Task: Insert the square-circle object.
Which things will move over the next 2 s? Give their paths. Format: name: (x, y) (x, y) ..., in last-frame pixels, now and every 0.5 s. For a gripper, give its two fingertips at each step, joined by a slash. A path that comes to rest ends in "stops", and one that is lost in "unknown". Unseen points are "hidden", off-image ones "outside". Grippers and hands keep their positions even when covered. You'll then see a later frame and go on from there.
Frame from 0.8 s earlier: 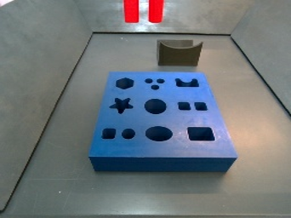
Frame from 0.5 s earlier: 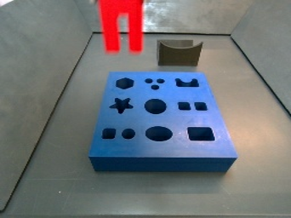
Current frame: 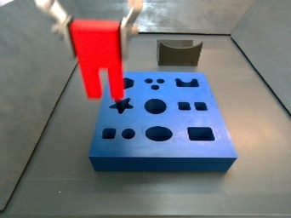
red square-circle peg: (99, 56) (102, 85) (109, 108) (114, 121) (110, 127)
blue shape board: (160, 118) (160, 118) (160, 118) (158, 119) (154, 120)
robot gripper: (75, 56)/(124, 57) (79, 86)/(126, 86) (88, 110)/(131, 110) (95, 123)/(134, 124) (93, 129)/(130, 131)

